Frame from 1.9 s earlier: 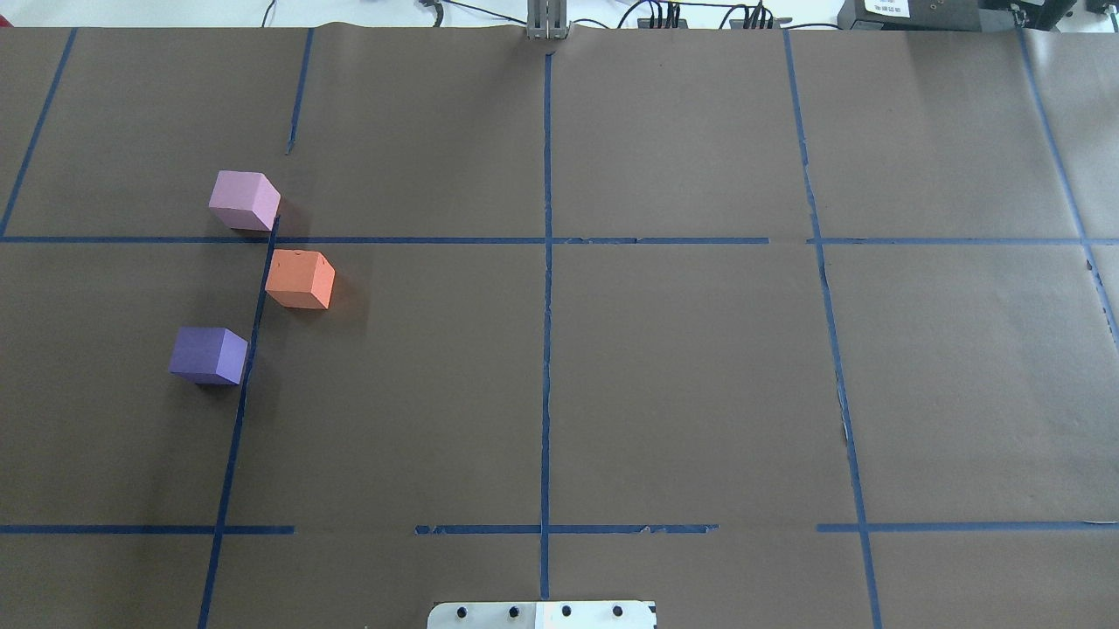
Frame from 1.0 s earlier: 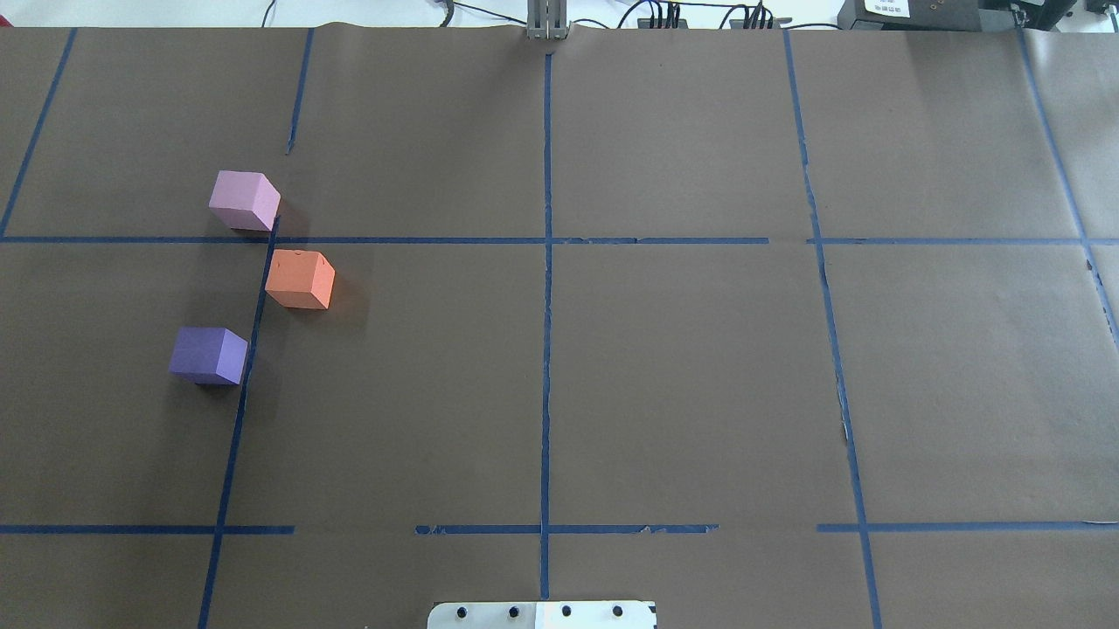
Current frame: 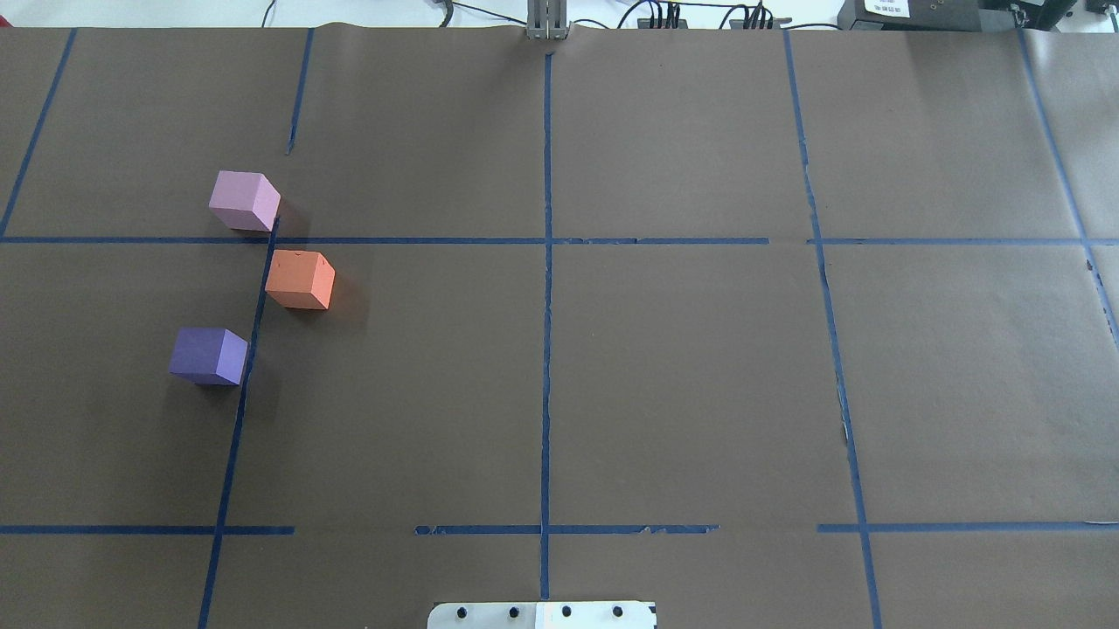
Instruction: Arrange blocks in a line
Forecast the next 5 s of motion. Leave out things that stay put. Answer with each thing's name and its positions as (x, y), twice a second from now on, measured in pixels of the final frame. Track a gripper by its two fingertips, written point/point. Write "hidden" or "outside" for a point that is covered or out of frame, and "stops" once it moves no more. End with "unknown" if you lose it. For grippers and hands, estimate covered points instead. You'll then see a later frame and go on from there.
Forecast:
orange block: (299, 280) (299, 280) (299, 280) (299, 280) (299, 280) (299, 280) (299, 280) (299, 280) (299, 280) (269, 271) (233, 261)
robot's left gripper: outside outside/(45, 190) (132, 196)/(198, 208) (219, 241)/(282, 251) (245, 251)/(307, 253) (258, 271)/(319, 271) (264, 280)/(324, 282) (268, 281)/(327, 283) (273, 282)/(328, 284) (284, 280)/(324, 280) (243, 239)/(282, 239)

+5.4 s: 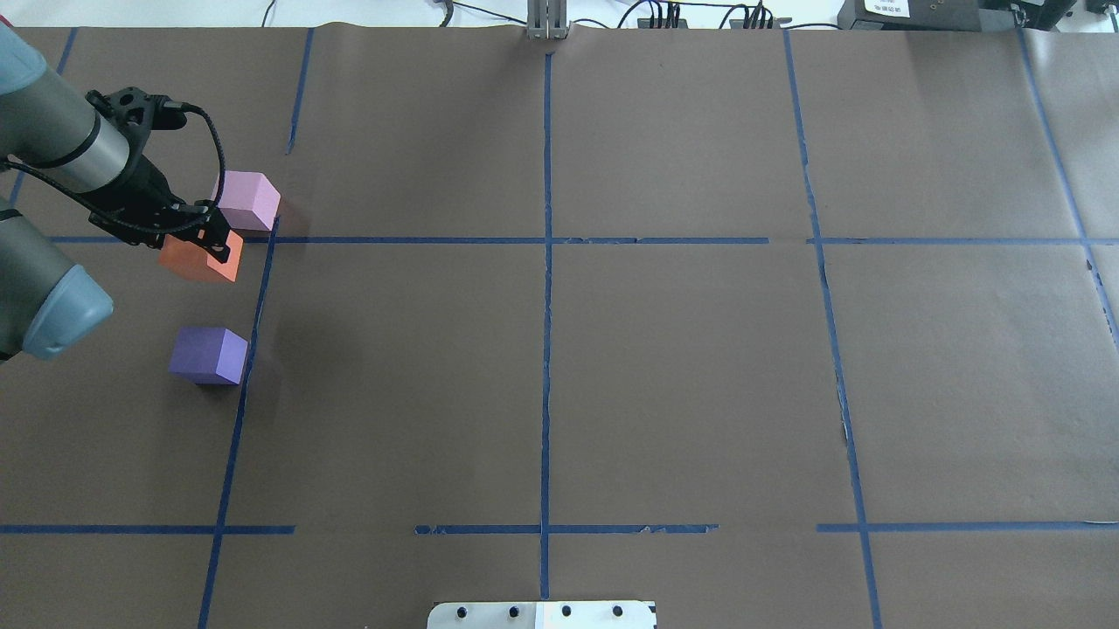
orange block: (201, 252) (189, 257) (197, 257) (205, 259) (213, 264) (221, 270) stops
robot's left gripper: (183, 254)/(223, 256) (165, 263)/(205, 265) (174, 262)/(213, 264) (187, 260)/(225, 261) (194, 265)/(232, 267) (204, 272)/(241, 275) (204, 276)/(243, 278) (190, 272)/(250, 276) (185, 265)/(246, 269) (147, 230)/(212, 232) (62, 161)/(135, 166)

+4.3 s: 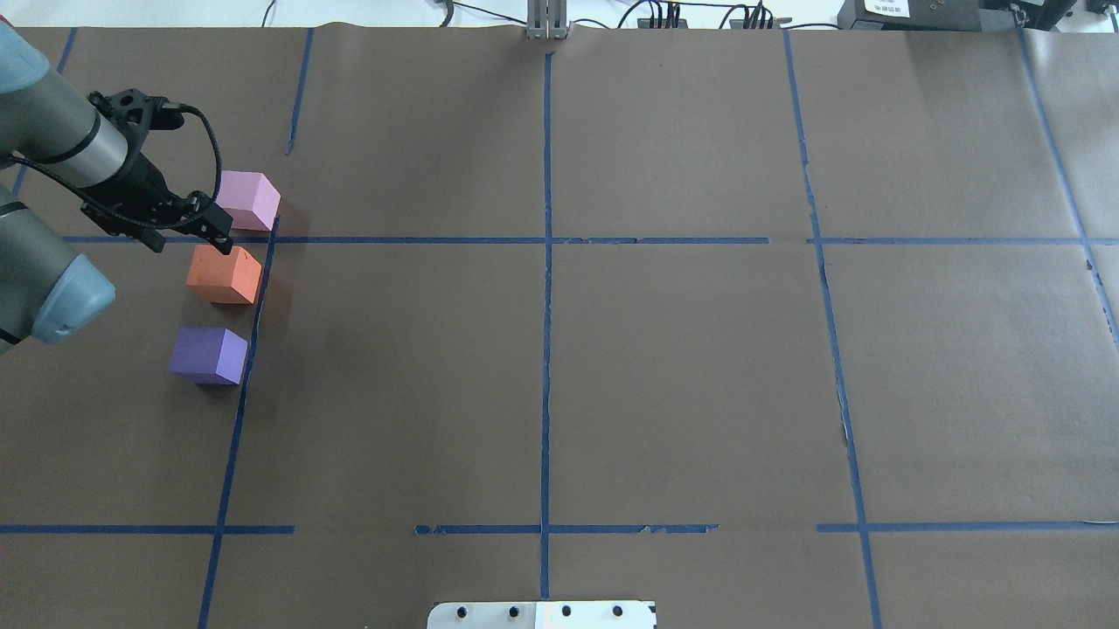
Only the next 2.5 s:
robot's left gripper: (162, 245)/(225, 248) (96, 181)/(167, 182) outside/(17, 154) outside outside outside

